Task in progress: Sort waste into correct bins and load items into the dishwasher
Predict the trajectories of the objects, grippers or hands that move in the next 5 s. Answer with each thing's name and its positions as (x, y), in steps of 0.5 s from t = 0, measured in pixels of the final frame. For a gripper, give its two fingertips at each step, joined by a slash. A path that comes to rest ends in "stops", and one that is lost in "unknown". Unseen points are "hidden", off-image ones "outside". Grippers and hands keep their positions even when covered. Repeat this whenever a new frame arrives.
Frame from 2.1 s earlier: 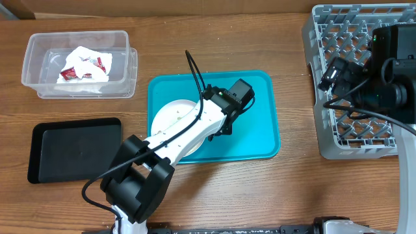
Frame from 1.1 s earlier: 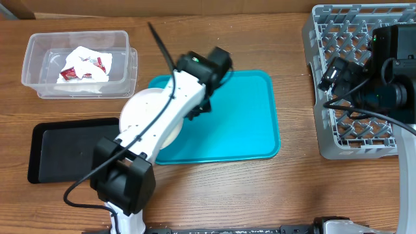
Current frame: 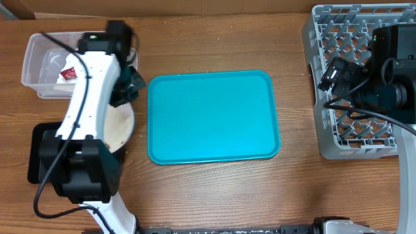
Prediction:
white plate: (106, 124) (96, 127) (97, 124) (95, 122) (90, 121) (86, 119) (81, 120) (79, 120) (80, 117) (85, 116) (130, 109)
white rice: (109, 133) (96, 140) (95, 139) (94, 139) (93, 141) (91, 144) stops
robot's left gripper: (129, 101)/(129, 101) (111, 101)/(111, 100) (108, 96)/(108, 95) (98, 97)/(98, 96) (86, 100)/(86, 99) (76, 97)/(76, 97) (71, 99)/(71, 99) (68, 100)/(68, 100) (67, 95)/(66, 95) (69, 97)/(69, 97) (139, 88)/(139, 88)

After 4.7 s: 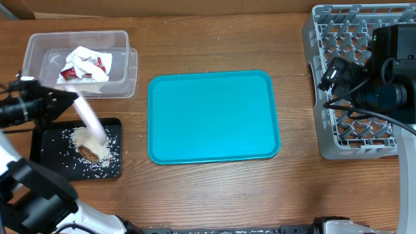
white plate: (87, 115) (152, 106) (207, 100) (220, 108) (218, 114) (218, 114) (218, 114) (218, 114) (216, 114) (215, 114) (223, 113)
robot's left gripper: (81, 94)/(81, 94) (173, 87)/(173, 87) (240, 97)/(240, 97) (237, 113)/(252, 117) (217, 105)/(239, 108) (96, 97)/(129, 80) (52, 122)/(80, 95) stops
robot's right gripper: (324, 79)/(362, 96) (324, 79)/(362, 96) (324, 79)/(362, 96) (324, 79)/(362, 96) (324, 79)/(362, 96) (324, 76)/(362, 94) (299, 56)/(330, 73) (256, 96)/(278, 104) (241, 112)/(258, 117) (234, 122)/(244, 123) (248, 124)/(248, 124)

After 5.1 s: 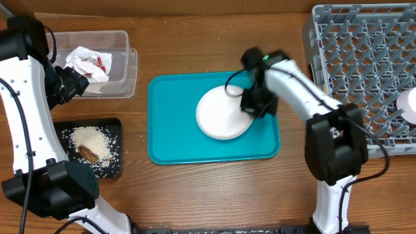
white plate: (225, 112) (298, 30) (342, 8) (335, 25) (338, 31) stops
robot's right gripper: (255, 117)/(255, 117) (335, 40)/(335, 40) (388, 18)/(388, 18) (370, 34)/(370, 34) (338, 31)/(370, 41) (355, 32)/(395, 56) (356, 112)/(399, 137) (352, 156)/(393, 178) (348, 150)/(389, 172) (313, 123)/(346, 132) (303, 124)/(332, 126)

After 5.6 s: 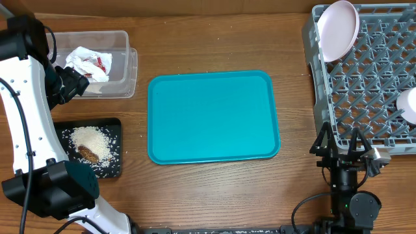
robot's left gripper: (53, 122)/(81, 95) (53, 122)/(81, 95) (53, 122)/(81, 95) (53, 122)/(81, 95) (53, 122)/(81, 95) (53, 122)/(81, 95) (75, 104)/(106, 82) (115, 107)/(147, 94) (123, 127)/(153, 119) (126, 141)/(154, 135) (121, 141)/(151, 137)
robot's right gripper: (325, 122)/(355, 127) (316, 128)/(349, 133) stops

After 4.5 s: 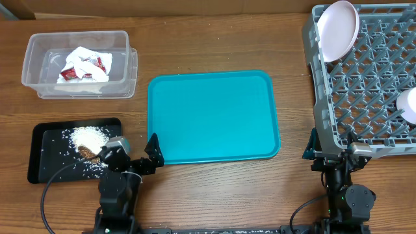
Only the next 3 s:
robot's left gripper: (126, 141)/(154, 135) (121, 141)/(151, 137) (115, 138)/(150, 137) stops

